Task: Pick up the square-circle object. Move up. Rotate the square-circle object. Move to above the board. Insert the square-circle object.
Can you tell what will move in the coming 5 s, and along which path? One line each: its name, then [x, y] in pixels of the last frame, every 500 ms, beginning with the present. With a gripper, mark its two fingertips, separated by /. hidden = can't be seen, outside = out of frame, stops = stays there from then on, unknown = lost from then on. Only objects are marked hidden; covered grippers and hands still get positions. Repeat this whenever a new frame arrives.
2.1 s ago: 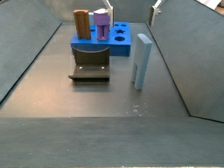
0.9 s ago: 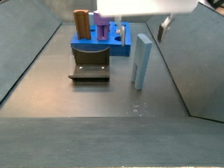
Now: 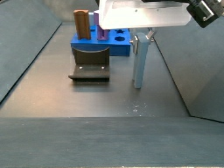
light blue two-pronged square-circle peg: [140, 59] [140, 58] [140, 52] [143, 34] [146, 17] [145, 26] [143, 39] [141, 49] stops
gripper: [133, 52]/[147, 51] [133, 52]/[147, 52] [133, 44]/[147, 44] [136, 24]/[151, 24] outside [139, 11]/[153, 11] [136, 32]/[149, 32] [127, 39]/[154, 39] [129, 18]/[159, 18] [130, 14]/[161, 17] [132, 13]/[160, 19]

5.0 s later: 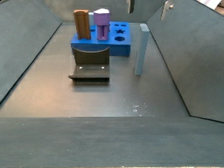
light blue two-pronged square-circle peg: [141, 49] [141, 49] [141, 49] [141, 49] [141, 49] [142, 46] [148, 33] [153, 17] [155, 5] [155, 1] hidden
gripper: [132, 13]/[160, 19] [135, 12]/[157, 20] [139, 11]/[153, 21] [143, 12]/[150, 22] [141, 27]/[146, 39] [141, 37]/[143, 42] [146, 20]/[149, 25] outside/[157, 0] outside outside outside

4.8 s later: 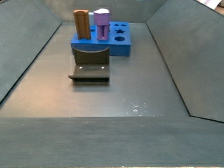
light blue two-pronged square-circle peg: hidden hidden hidden hidden hidden [124, 1] [124, 4] [123, 5] [124, 8] [123, 9] [121, 9]

